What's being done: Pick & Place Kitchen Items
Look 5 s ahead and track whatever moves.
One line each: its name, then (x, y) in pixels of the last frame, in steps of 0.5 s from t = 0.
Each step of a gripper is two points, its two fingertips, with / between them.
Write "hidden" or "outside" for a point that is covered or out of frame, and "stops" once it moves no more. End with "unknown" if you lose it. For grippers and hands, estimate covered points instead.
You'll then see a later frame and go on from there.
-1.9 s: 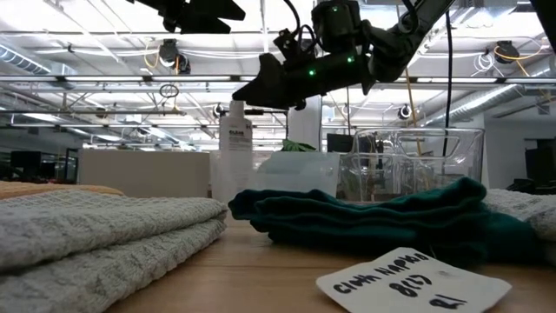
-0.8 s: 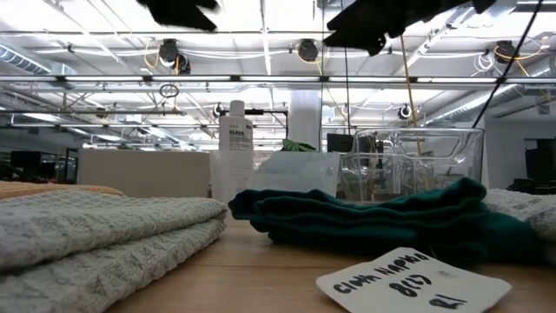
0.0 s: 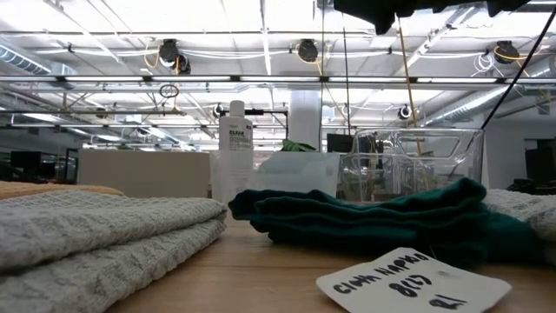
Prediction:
white bottle with black text: hidden hidden hidden hidden hidden (125, 66) (146, 125) (160, 151) (162, 151) stops
robot's left gripper: outside outside outside outside outside (108, 12)/(116, 3) (135, 71)/(141, 66) (155, 93)/(159, 85) (169, 33)/(181, 11) (114, 91)/(126, 80) (127, 163)/(134, 148)
robot's right gripper: (337, 5)/(333, 19) outside/(332, 12) outside/(332, 11) outside/(332, 11) outside/(332, 11) outside/(332, 11) outside/(332, 13) (338, 11)/(334, 26) outside/(341, 17) outside/(346, 6) outside/(346, 4)

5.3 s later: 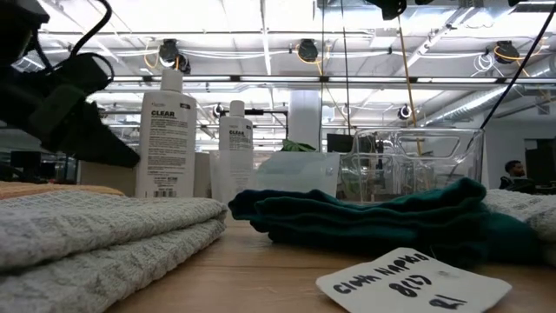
white bottle with black text: (167, 152) (168, 152) (172, 149) (175, 145) stops
robot's left gripper: (137, 164)/(141, 158) (163, 167)/(168, 158) (183, 167)/(182, 164) (195, 152)/(194, 148) (196, 153)/(194, 147) (196, 153)/(193, 147) (196, 153)/(193, 147) (198, 154)/(198, 148) (199, 156)/(199, 149) (202, 160)/(206, 148) (202, 157)/(201, 147)
robot's right gripper: outside/(346, 4) outside/(346, 4) outside/(346, 5) outside/(334, 6) (254, 32)/(257, 48) (183, 69)/(195, 88) (181, 82)/(189, 94) (178, 81)/(183, 90) (178, 77)/(181, 82) (175, 72)/(184, 88) (178, 78)/(182, 84)

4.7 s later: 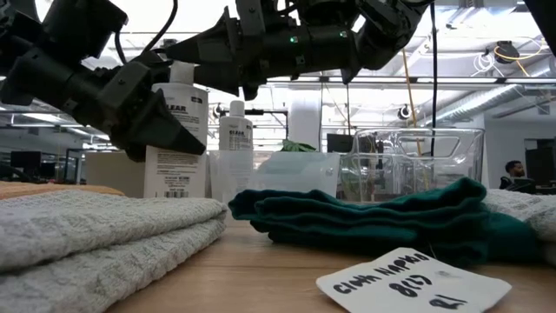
white bottle with black text: (176, 143) (174, 140) (182, 141) (181, 141) (195, 131) (232, 106) (260, 83) (273, 107) (274, 147) (276, 159) (279, 160)
robot's left gripper: (203, 160)/(206, 149) (202, 154)/(201, 145) (203, 154)/(202, 142) (204, 156)/(204, 141) (202, 110)/(192, 80) (199, 100)/(185, 67) (199, 100)/(186, 67) (198, 103)/(185, 71) stops
robot's right gripper: (175, 73)/(185, 89) (179, 79)/(182, 83) (189, 89)/(191, 93) (191, 97)/(193, 100) (200, 83)/(201, 87) (237, 43)/(238, 47) (276, 12)/(277, 15) (271, 65)/(273, 67) (267, 104)/(270, 105) (264, 117)/(268, 118) (264, 112)/(272, 114)

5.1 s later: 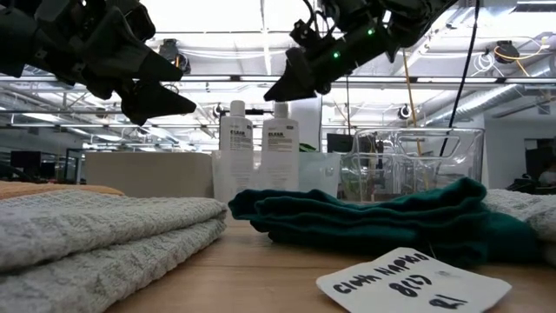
robot's left gripper: (197, 106)/(184, 74) (197, 105)/(184, 74) (197, 105)/(184, 74) (199, 107)/(193, 81) (203, 111)/(201, 86) (204, 113)/(202, 87) (201, 119)/(200, 95) stops
robot's right gripper: (267, 107)/(275, 108) (287, 78)/(293, 81) outside/(353, 9) outside outside outside outside outside outside outside (542, 84)/(528, 84)

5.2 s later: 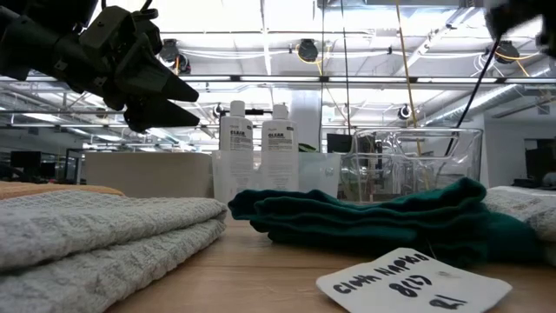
plastic restorer bottle with blue label: hidden hidden hidden hidden hidden hidden (539, 180) (505, 125) (414, 56) (347, 43) (325, 54)
dark green cloth napkins: (382, 223) (368, 224) (351, 224) (333, 222) stops
handwritten paper tag: (412, 285) (394, 288) (369, 290) (324, 291) stops
clear plastic bin: (415, 174) (415, 174) (415, 174) (414, 174) (413, 174) (407, 175) (400, 176) stops
folded light grey towel: (532, 220) (524, 220) (516, 220) (507, 221) stops
robot's left gripper: (201, 120)/(200, 96) (201, 120)/(200, 96) (201, 120)/(200, 96) (201, 120)/(200, 96) (201, 120)/(198, 95) (199, 122)/(193, 97) (197, 126)/(193, 99) (197, 126)/(193, 99) (231, 52)/(229, 19) (282, 4)/outside (297, 4)/outside
robot's right gripper: outside outside outside outside/(527, 170) outside/(501, 212) (551, 232)/(474, 210) (540, 242)/(489, 224) (528, 189)/(512, 185) (388, 79)/(382, 83) (322, 96)/(321, 100) (306, 98)/(305, 101)

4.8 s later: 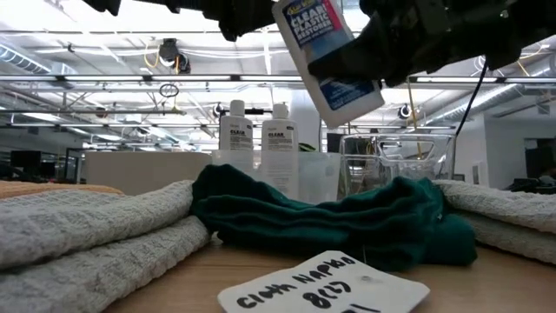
plastic restorer bottle with blue label: (326, 51) (323, 57) (298, 48) (270, 43) (240, 38) (226, 26) (224, 27) (226, 29) (227, 28) (228, 40) (227, 52)
robot's left gripper: (295, 11)/outside (297, 0)/outside outside outside (231, 4)/outside outside outside outside outside (234, 5)/outside (240, 15)/(245, 8)
robot's right gripper: (308, 93)/(307, 97) (306, 98)/(305, 102) (312, 102)/(310, 109) (349, 70)/(341, 90) (351, 74)/(342, 93) (351, 75)/(343, 93) (351, 76)/(343, 94) (351, 76)/(343, 94) stops

